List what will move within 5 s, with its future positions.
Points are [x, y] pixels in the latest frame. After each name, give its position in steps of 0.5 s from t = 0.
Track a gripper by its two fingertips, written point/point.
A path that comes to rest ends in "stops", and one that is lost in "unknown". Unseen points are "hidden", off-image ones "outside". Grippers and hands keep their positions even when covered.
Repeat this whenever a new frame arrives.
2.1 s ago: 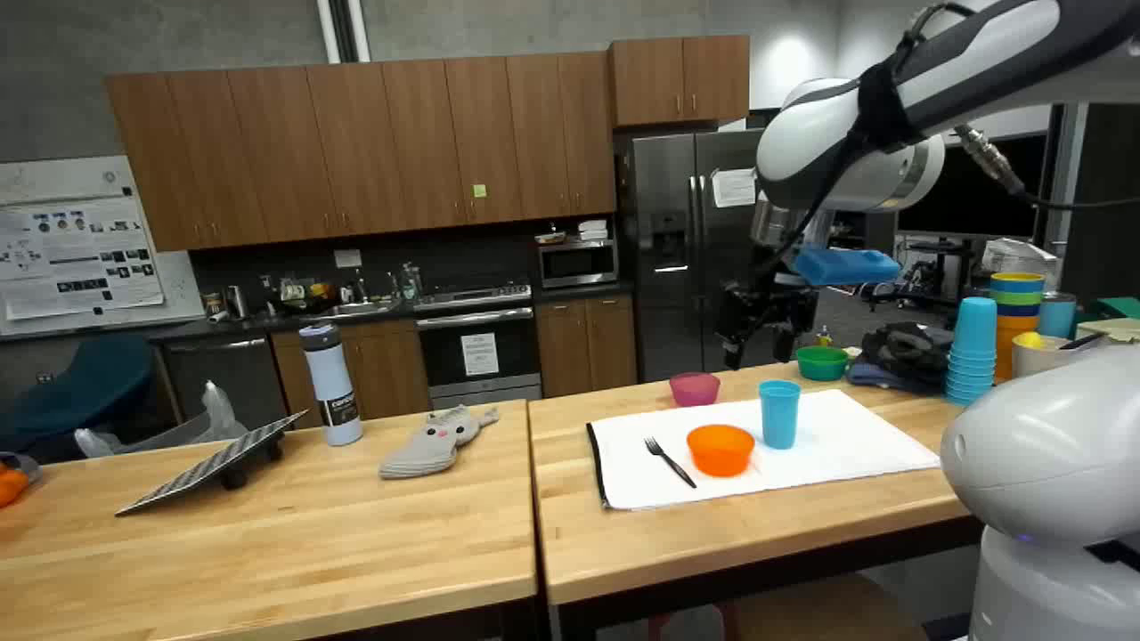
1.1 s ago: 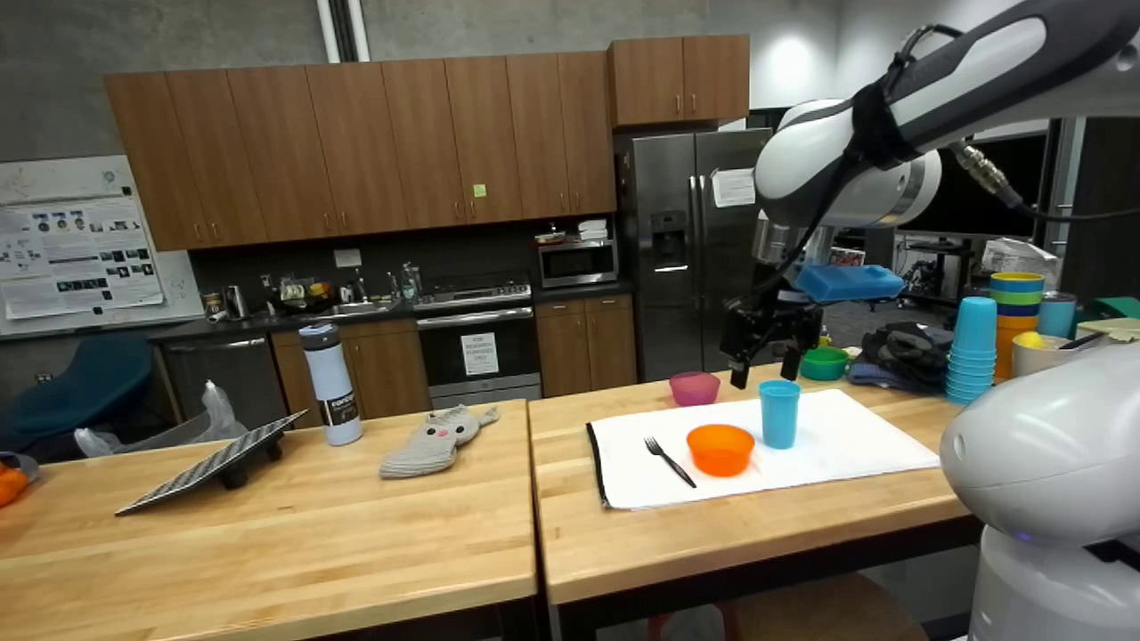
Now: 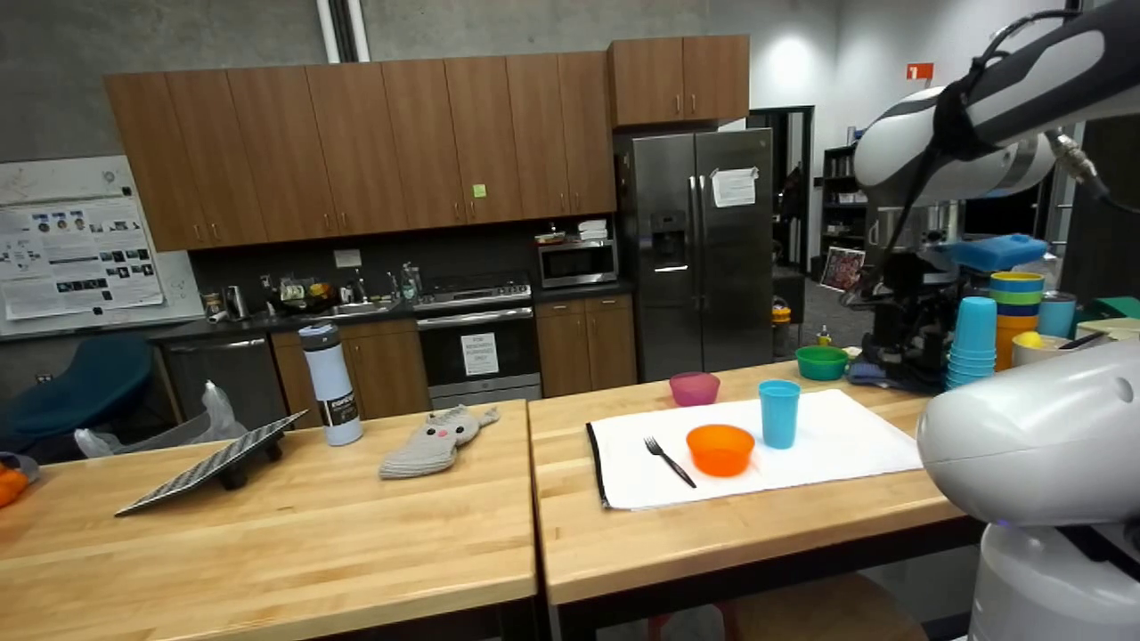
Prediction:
gripper: [926, 369]/[892, 383] [983, 361]/[957, 383] [922, 386]/[904, 407] [900, 395]/[885, 415] [900, 395]/[885, 415] [898, 391]/[881, 411] [885, 384]/[865, 405] [857, 404]/[835, 421] [848, 410]/[824, 425] stops

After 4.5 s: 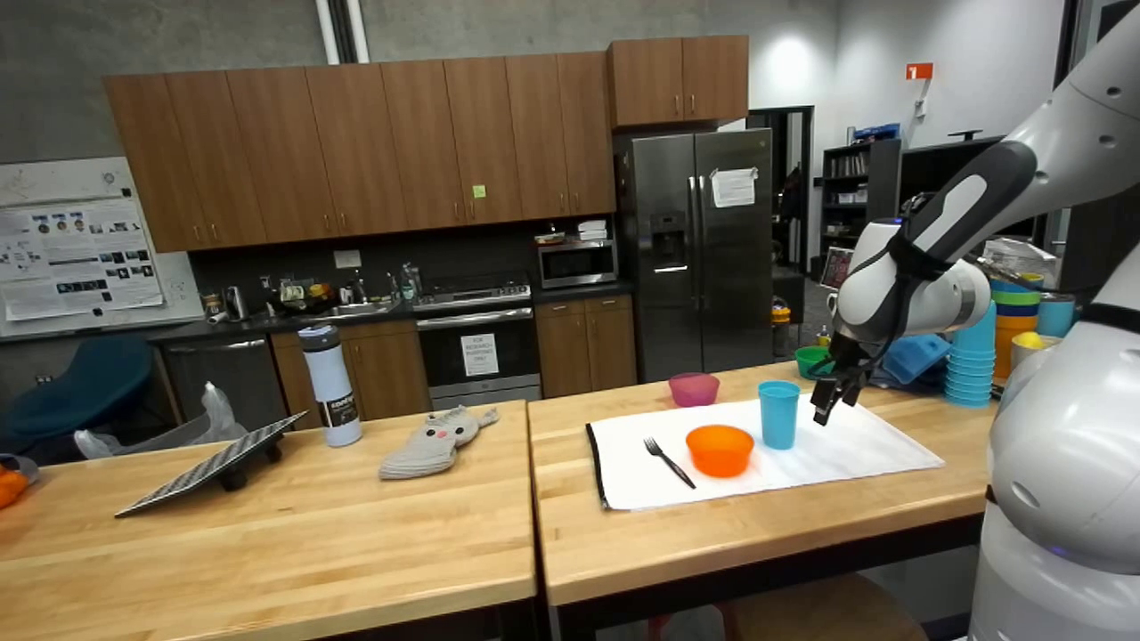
gripper: [846, 406]/[820, 424] [845, 409]/[819, 430] [833, 410]/[808, 434] [820, 403]/[795, 428] [819, 400]/[793, 425] [820, 395]/[795, 419] [806, 395]/[783, 420] [777, 397]/[761, 425] [776, 403]/[767, 423] [778, 404]/[771, 421] [795, 390]/[785, 406]

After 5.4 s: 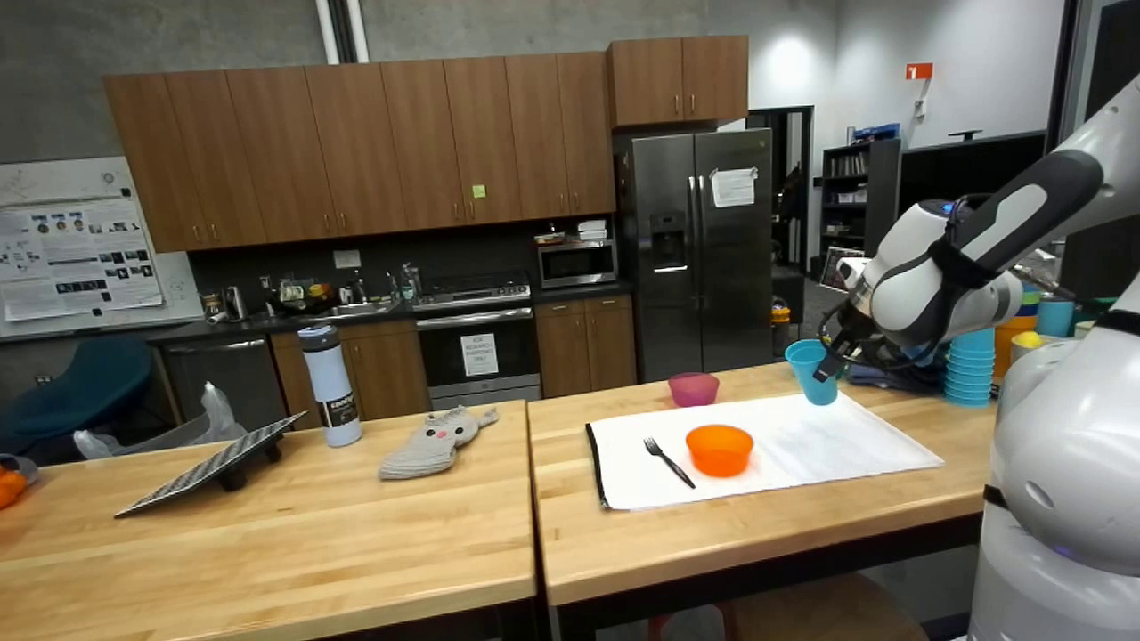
blue plastic cup: [812, 370] [815, 361] [818, 351] [822, 342] [814, 347] [801, 358] [791, 368] [790, 367] [788, 365] [779, 364] [773, 364]
gripper: [829, 364]/[819, 380] [840, 341]/[834, 358] [827, 329]/[825, 348] [836, 330]/[837, 348] [827, 334]/[830, 352] [812, 348]/[817, 366] [798, 358]/[804, 376] [794, 357]/[804, 374] [793, 352]/[804, 369] [784, 350]/[795, 368] [776, 352]/[789, 368]

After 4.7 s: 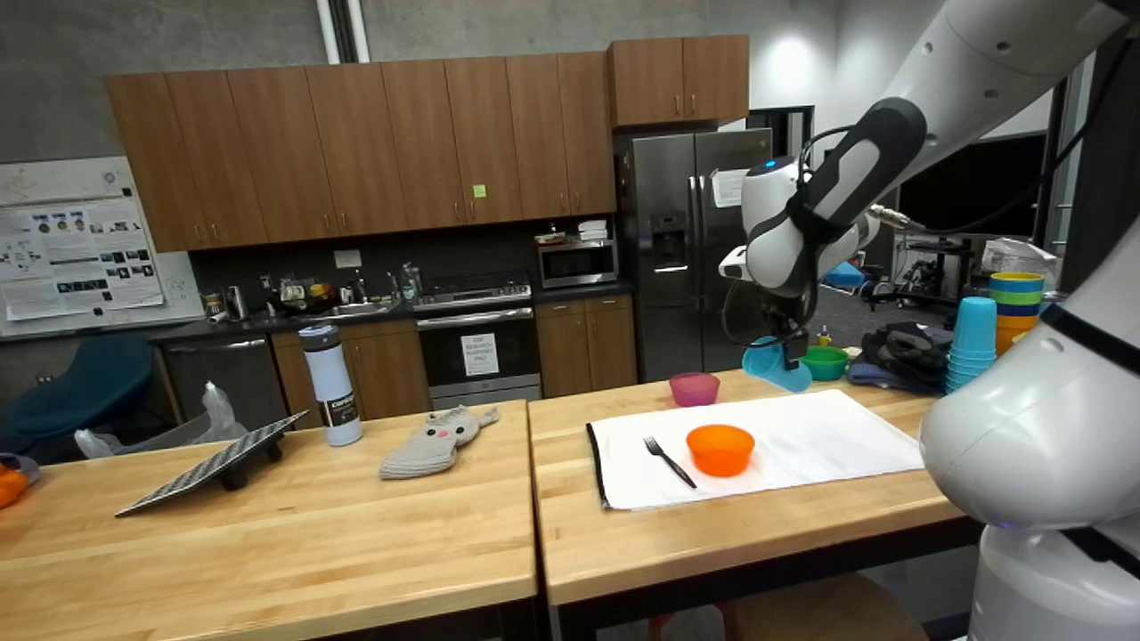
gripper: [779, 351]/[791, 369] [776, 352]/[790, 369] [770, 355]/[785, 370] [760, 354]/[778, 368] [756, 351]/[775, 366] [770, 349]/[789, 361] [766, 350]/[784, 362] [769, 353]/[788, 366] [758, 362]/[777, 374] [757, 359]/[778, 369] [760, 342]/[782, 347]

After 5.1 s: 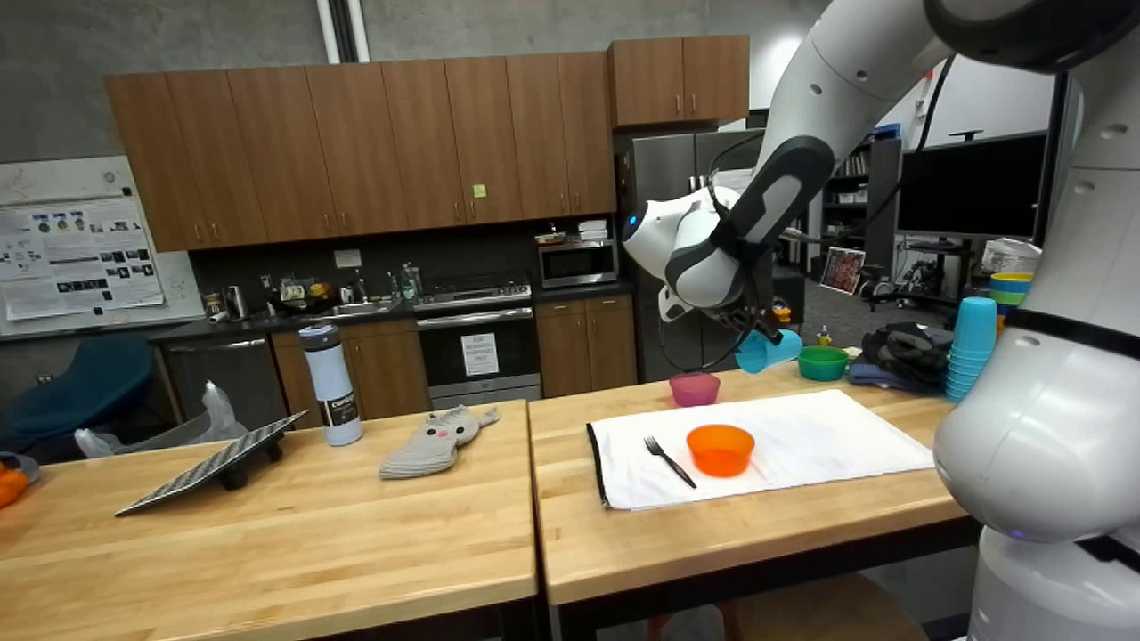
blue plastic cup: [768, 349] [748, 339] [742, 328] [738, 317] [735, 325] [733, 337] [730, 349] [759, 406] stops
gripper: [756, 337]/[778, 341] [734, 328]/[757, 330] [738, 314]/[761, 313] [726, 307]/[749, 304] [721, 300]/[744, 295] [725, 299]/[748, 292] [716, 331]/[743, 331] [711, 329]/[748, 329] [713, 328]/[750, 328] [699, 307]/[733, 318] [711, 292]/[741, 310]

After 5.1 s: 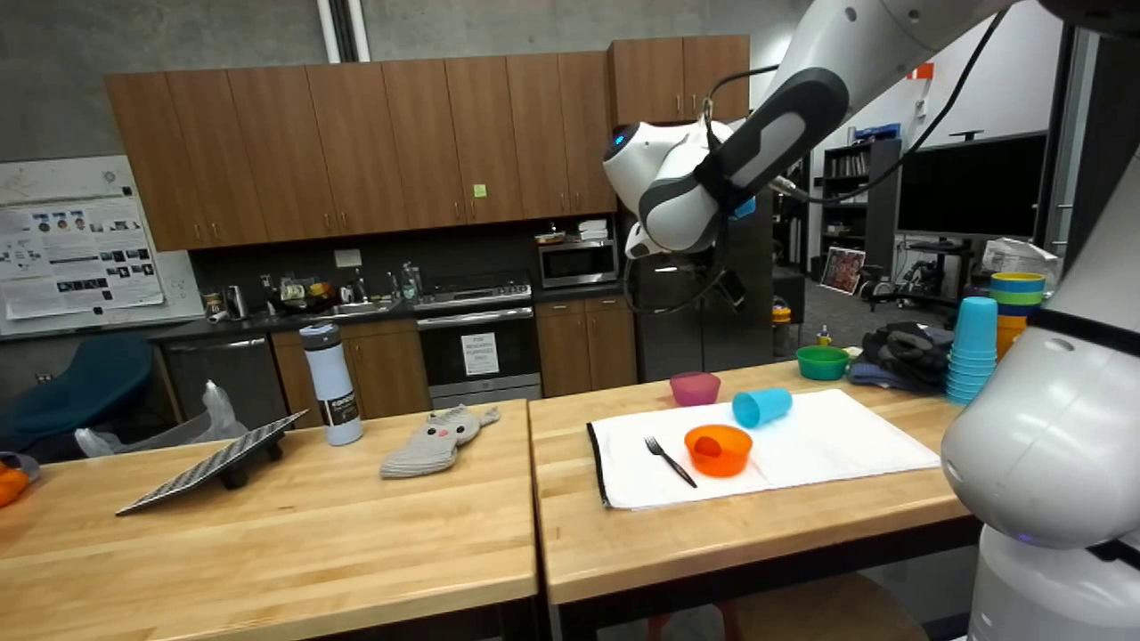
gripper: [710, 292]/[740, 310] [719, 300]/[748, 316] [724, 318]/[743, 337] [734, 325]/[738, 351] [735, 327]/[740, 353] [744, 334]/[745, 362] [774, 350]/[765, 383] [773, 347]/[755, 382] [770, 357]/[750, 393] [774, 366]/[753, 401] [769, 367]/[749, 403]

